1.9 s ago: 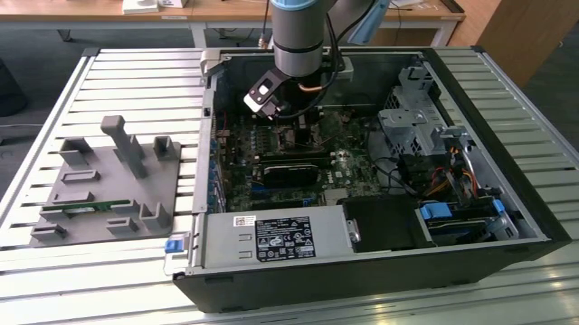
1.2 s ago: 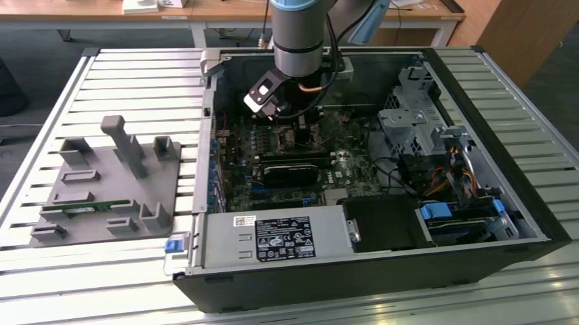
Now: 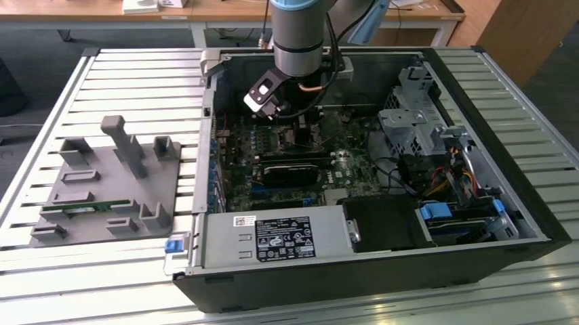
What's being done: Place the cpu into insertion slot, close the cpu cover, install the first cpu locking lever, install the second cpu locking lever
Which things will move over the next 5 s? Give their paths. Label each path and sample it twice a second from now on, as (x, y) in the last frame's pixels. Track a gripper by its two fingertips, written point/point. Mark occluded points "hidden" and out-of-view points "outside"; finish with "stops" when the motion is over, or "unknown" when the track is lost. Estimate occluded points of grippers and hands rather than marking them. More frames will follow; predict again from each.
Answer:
gripper: (300, 153)/(297, 135) (300, 151)/(297, 133) (300, 150)/(297, 132) (299, 146)/(298, 136) (299, 143)/(298, 139) stops

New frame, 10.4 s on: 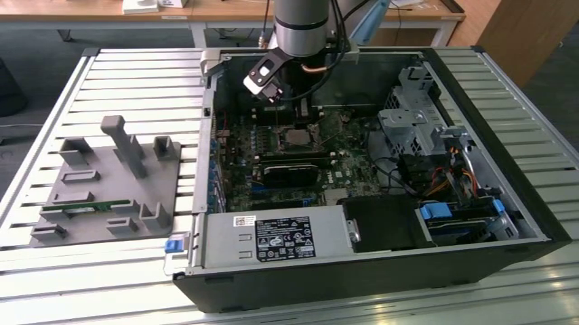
gripper: (300, 133)/(300, 133) (300, 133)/(300, 133) (300, 133)/(300, 132) (300, 131)/(300, 131) (300, 130)/(300, 130) (300, 129)/(300, 129) (300, 128)/(300, 127) (301, 125)/(301, 125) (301, 121)/(301, 121) stops

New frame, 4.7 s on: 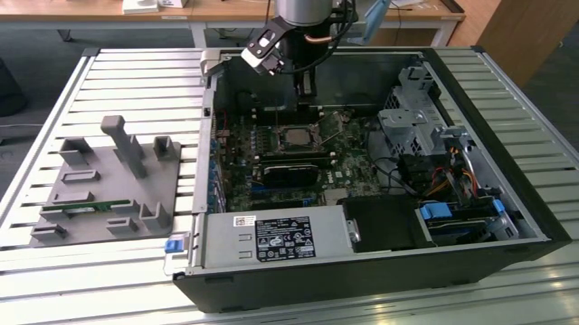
gripper: (302, 116)/(302, 116) (302, 119)/(302, 119) (303, 122)/(303, 121) (307, 122)/(307, 122) (309, 122)/(309, 121) (310, 121)/(310, 121) (312, 122)/(312, 122) (318, 121)/(318, 121) (323, 121)/(323, 121) (328, 121)/(328, 121) (331, 122)/(331, 122)

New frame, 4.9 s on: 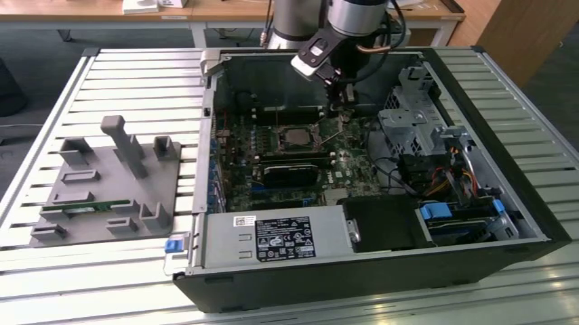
gripper: (330, 122)/(330, 122) (333, 123)/(333, 123) (334, 124)/(334, 124) (336, 124)/(336, 124) (339, 124)/(339, 124) (342, 123)/(342, 123) (345, 122)/(345, 122) (349, 122)/(348, 122) (350, 123)/(350, 122) stops

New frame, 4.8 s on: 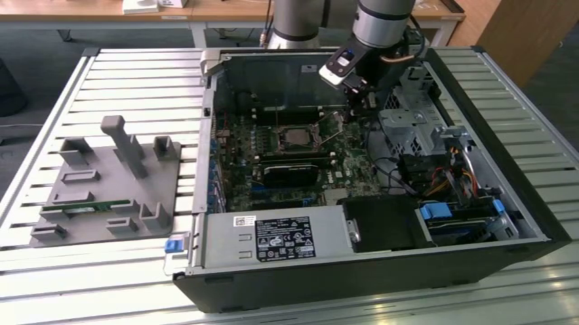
metal cpu socket cover: (330, 125) (330, 125) (330, 124) (329, 124) (327, 123) (324, 122) (323, 121) (321, 120) (319, 120) stops
gripper: (349, 126)/(349, 125) (349, 127)/(349, 127) (347, 127)/(347, 127) (344, 127)/(344, 127) (341, 127)/(341, 127) (337, 127)/(337, 127) (334, 128)/(333, 128) (331, 129)/(331, 129) (328, 130)/(328, 130) (325, 131)/(325, 131) (323, 132)/(323, 131)

